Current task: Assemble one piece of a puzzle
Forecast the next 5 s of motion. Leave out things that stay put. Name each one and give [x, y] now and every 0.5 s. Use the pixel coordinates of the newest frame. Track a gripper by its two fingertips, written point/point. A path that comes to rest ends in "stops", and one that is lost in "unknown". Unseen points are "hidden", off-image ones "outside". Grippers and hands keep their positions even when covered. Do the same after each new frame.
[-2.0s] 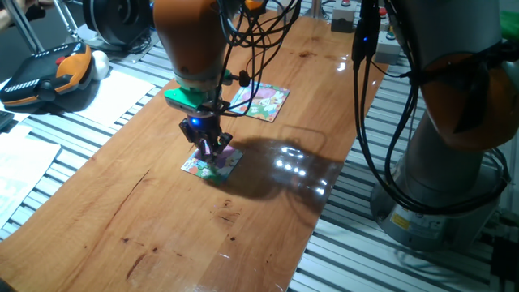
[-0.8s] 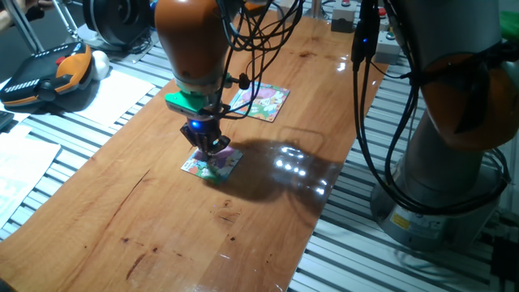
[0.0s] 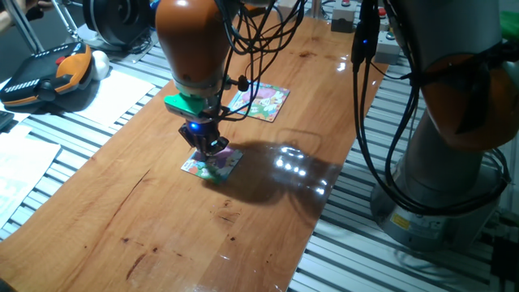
gripper: [205, 157]/[205, 157] [206, 157]/[206, 157] [205, 153]/[205, 153] [205, 151]/[205, 151] [206, 150]/[206, 150] [207, 150]/[207, 150] [208, 149]/[208, 149] [215, 139]/[215, 139] [211, 136]/[211, 136] [213, 132]/[213, 132] [214, 129]/[214, 129]

